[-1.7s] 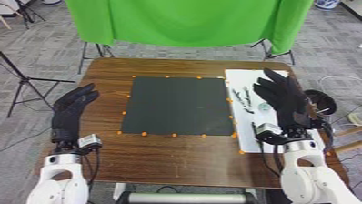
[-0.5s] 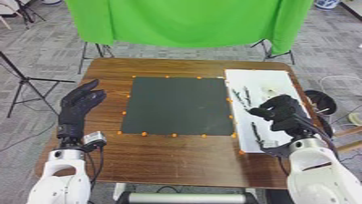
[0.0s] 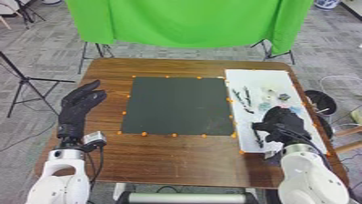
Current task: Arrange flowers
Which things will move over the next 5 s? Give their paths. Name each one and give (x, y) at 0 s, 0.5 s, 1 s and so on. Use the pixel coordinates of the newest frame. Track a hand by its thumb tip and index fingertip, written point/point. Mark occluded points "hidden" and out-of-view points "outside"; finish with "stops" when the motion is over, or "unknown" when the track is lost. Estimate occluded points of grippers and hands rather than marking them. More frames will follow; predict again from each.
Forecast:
right robot hand: (253, 126)/(264, 121) (257, 135)/(265, 127) (257, 141)/(265, 131) (254, 141)/(261, 131) (253, 141)/(258, 131) (253, 140)/(258, 131) (252, 135)/(260, 128) (245, 135)/(260, 129) (245, 140)/(256, 131) (252, 143)/(257, 133) (254, 143)/(258, 133)

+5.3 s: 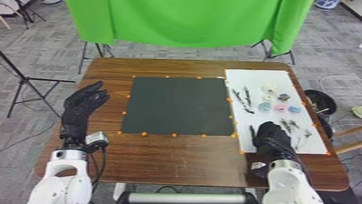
dark green leafy stem: (254, 138) (252, 127) (227, 119) (188, 113) (161, 111) (152, 111) (151, 118) (152, 125) stops
left robot hand: (109, 96)/(102, 83) (107, 96)/(100, 83) (100, 98)/(95, 86) (91, 103)/(87, 93) (94, 97)/(91, 89) (103, 90)/(100, 82) (107, 90)/(105, 82) (108, 91)/(106, 83) (102, 94)/(100, 86) stops
right robot hand: (254, 142)/(258, 134) (252, 131)/(255, 123) (227, 122)/(230, 115) (188, 116)/(190, 107) (162, 114)/(163, 105) (152, 112)/(154, 104) (150, 117)/(153, 107) (152, 121)/(155, 111) (153, 123)/(155, 115) (157, 129)/(163, 120) (155, 127)/(161, 118)

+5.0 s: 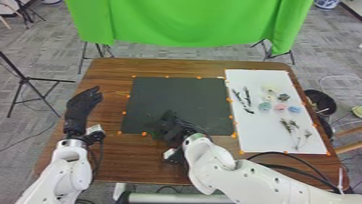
branched yellow-green sprig: (296, 132) (296, 132) (296, 132) (296, 132) hidden (296, 132) (296, 132) (272, 123) (242, 112) (213, 101) (199, 104)
left robot hand: (102, 95)/(99, 87) (103, 95)/(100, 87) (102, 95)/(99, 87) (96, 98)/(92, 89) (88, 101)/(85, 92) (90, 102)/(86, 94) (91, 103)/(88, 95) (92, 103)/(89, 95) (93, 103)/(90, 95) (93, 103)/(90, 95) (101, 100)/(98, 92)
right robot hand: (155, 127)/(161, 118) (152, 127)/(155, 118) (150, 119)/(157, 111) (186, 96)/(199, 89) (258, 87)/(273, 82) (285, 112)/(301, 107) (288, 128)/(305, 124) (266, 124)/(280, 120) (238, 116)/(248, 110) (210, 108)/(217, 100) (197, 110)/(203, 102)

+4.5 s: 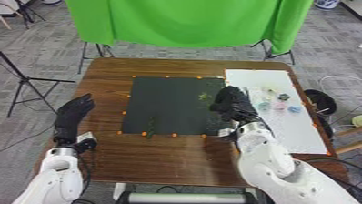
branched yellow-green sprig: (213, 101) (199, 104) (184, 108) (171, 113) (168, 118) (166, 121) stops
left robot hand: (93, 103)/(90, 95) (101, 100)/(98, 92) (108, 97)/(106, 89) (112, 96)/(109, 87) (112, 96)/(109, 88) (113, 96)/(110, 87) (113, 95)/(110, 86) (113, 94)/(109, 86) (110, 96)/(106, 88) (109, 99)/(105, 91) (108, 100)/(104, 91)
right robot hand: (210, 108)/(217, 100) (197, 110)/(203, 102) (184, 111)/(189, 104) (174, 117)/(176, 109) (171, 121)/(173, 112) (167, 120)/(170, 111) (173, 99)/(182, 85) (198, 83)/(208, 69) (227, 104)/(237, 91) (236, 105)/(247, 97) (242, 107)/(246, 99)

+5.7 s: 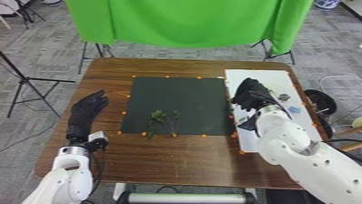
V-shaped dark green sprig: (235, 105) (209, 113) (208, 116) (206, 118) (206, 118) (207, 118) (207, 118) (207, 118) (207, 118) (207, 118) hidden
teal flower head: hidden (262, 108) (262, 108) (262, 108) (262, 108) hidden (262, 108) (262, 108) (256, 109) (225, 98) (163, 90)
left robot hand: (107, 99)/(104, 91) (108, 98)/(105, 90) (108, 98)/(105, 90) (109, 99)/(105, 90) (109, 99)/(106, 90) (109, 99)/(106, 90) (109, 99)/(106, 90) (109, 99)/(106, 90) (109, 99)/(106, 90) (91, 99)/(87, 90) (89, 98)/(85, 89)
right robot hand: (232, 101)/(237, 94) (208, 108)/(211, 100) (206, 116)/(210, 108) (204, 125)/(208, 115) (203, 118)/(207, 109) (222, 91)/(231, 78) (257, 111)/(269, 100) (254, 114)/(264, 103) (252, 114)/(261, 105) (224, 104)/(230, 94) (167, 95)/(167, 84)

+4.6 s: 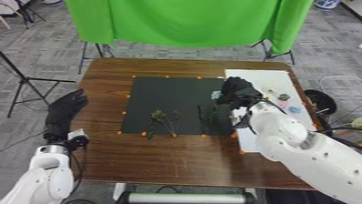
teal flower head: (217, 96) (149, 88) (140, 100) (130, 111) (132, 112) (136, 113) (141, 114) (144, 116) (145, 120) stops
left robot hand: (87, 99)/(83, 90) (89, 97)/(85, 89) (94, 95)/(90, 86) (99, 92)/(95, 84) (101, 91)/(96, 83) (99, 91)/(95, 82) (98, 92)/(94, 83) (97, 93)/(93, 83) (97, 93)/(93, 84) stops
right robot hand: (217, 102)/(222, 91) (154, 93)/(153, 82) (144, 104)/(140, 92) (133, 114)/(128, 102) (135, 115)/(129, 103) (138, 115)/(132, 103) (143, 116)/(137, 103) (147, 117)/(141, 104) (147, 116)/(139, 103) (162, 113)/(156, 100) (201, 107)/(202, 94)

